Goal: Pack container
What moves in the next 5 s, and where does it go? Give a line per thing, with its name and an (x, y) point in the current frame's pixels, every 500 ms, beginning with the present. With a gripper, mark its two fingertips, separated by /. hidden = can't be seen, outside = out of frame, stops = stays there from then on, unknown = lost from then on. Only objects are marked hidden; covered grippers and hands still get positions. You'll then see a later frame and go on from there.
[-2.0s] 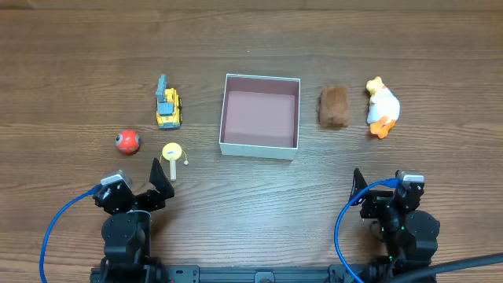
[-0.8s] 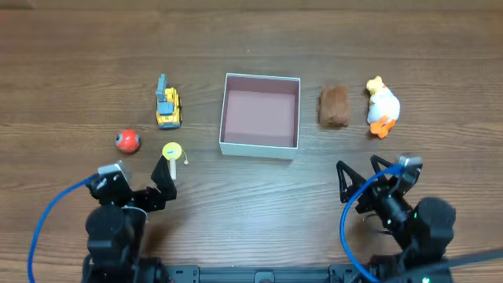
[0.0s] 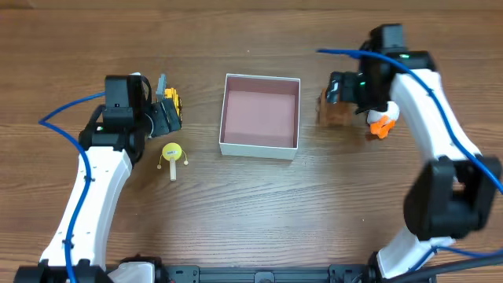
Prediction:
brown plush animal: (334, 106) (334, 111) (256, 94) (250, 105) (244, 117) (243, 122) stops
white plush duck: (383, 108) (383, 108) (383, 108) (383, 108) (383, 108) (383, 108) (381, 109) (355, 103) (298, 98) (273, 110) (275, 112)
robot's left gripper: (132, 123)/(170, 111) (138, 133)/(175, 121) (138, 133)/(175, 121) (138, 133)/(175, 121) (138, 133)/(175, 121) (138, 132)/(175, 121) (138, 132)/(175, 121) (138, 132)/(175, 121) (138, 132)/(175, 121) (138, 132)/(175, 121) (155, 139)/(187, 127)
robot's right gripper: (327, 101)/(363, 104) (338, 116)/(341, 116) (260, 105)/(265, 105) (248, 118)/(257, 120) (233, 118)/(256, 116) (288, 76)/(322, 76) (381, 101)/(415, 115) (382, 120)/(384, 120) (283, 110)/(285, 110) (266, 105)/(299, 108) (383, 79)/(426, 101)

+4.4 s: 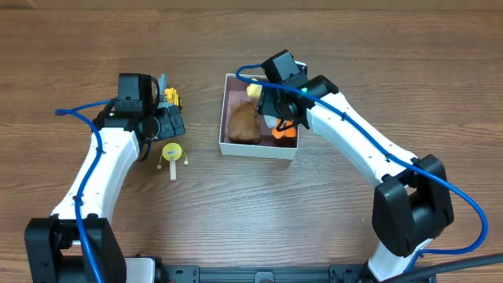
yellow toy excavator: (168, 105) (168, 105) (168, 105) (168, 105) (168, 105) (164, 86) (238, 105) (272, 122) (268, 131) (266, 135) (266, 136)
robot's left gripper: (138, 132)/(175, 121) (147, 132)/(183, 120) (124, 95)/(166, 84) (143, 114)/(178, 106) (153, 108)/(180, 104) (152, 95)/(172, 93) (269, 98)/(280, 117) (264, 112)/(264, 130) (260, 106)/(267, 142) (253, 109)/(271, 136) (257, 128)/(257, 128)
robot's right gripper: (268, 106)/(295, 110) (357, 74)/(400, 91) (397, 93)/(438, 118) (396, 99)/(438, 123) (396, 101)/(438, 125) (395, 103)/(438, 127) stops

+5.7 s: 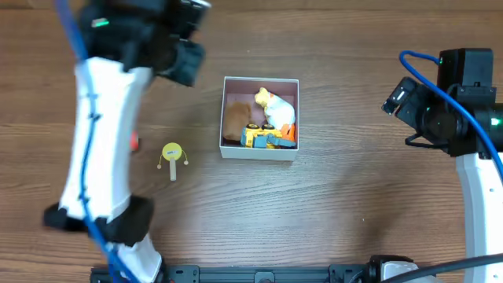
red toy ball: (128, 141) hidden hidden (134, 127) (204, 113) (257, 103) stops
yellow rattle drum: (172, 158) (172, 158) (172, 158) (172, 158) (172, 158) (172, 158) (172, 158) (172, 158) (172, 158) (172, 166) (259, 93)
robot's left gripper: (168, 61)/(192, 68) (115, 154)/(155, 149) (115, 143)/(145, 135) (128, 147)/(141, 143) (253, 73)/(264, 82) (248, 80)/(276, 101) (169, 82)/(207, 87) (156, 174)/(192, 175) (159, 167)/(180, 166) (170, 175)/(172, 175) (259, 84)/(260, 85)

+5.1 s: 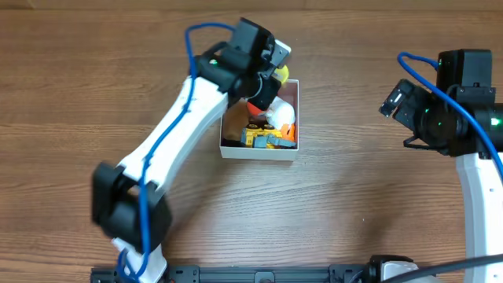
yellow rattle drum: (276, 79) (276, 93) (276, 107) (276, 113) stops
robot's left gripper: (269, 88)/(270, 89) (264, 116)/(266, 117) (222, 71)/(264, 92) (87, 108)/(158, 116) (124, 92)/(186, 102) (142, 85)/(198, 97) (142, 85)/(199, 96) (142, 85)/(199, 97) (142, 85)/(199, 97) (113, 67)/(173, 67) (100, 144)/(148, 136)
robot's right gripper: (391, 109)/(433, 133) (391, 110)/(433, 133) (371, 100)/(416, 111) (397, 164)/(453, 160) (401, 166)/(458, 165) (367, 174)/(412, 174) (361, 170)/(403, 170) stops

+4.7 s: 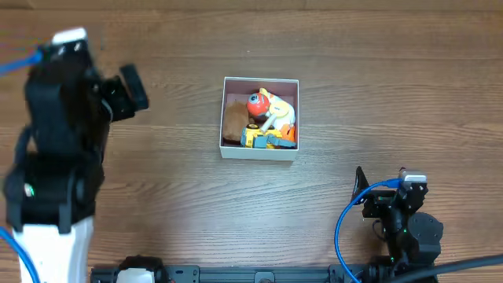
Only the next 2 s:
robot's left gripper: (73, 79)/(128, 64) (110, 165)/(155, 158) (120, 170)/(162, 163) stops

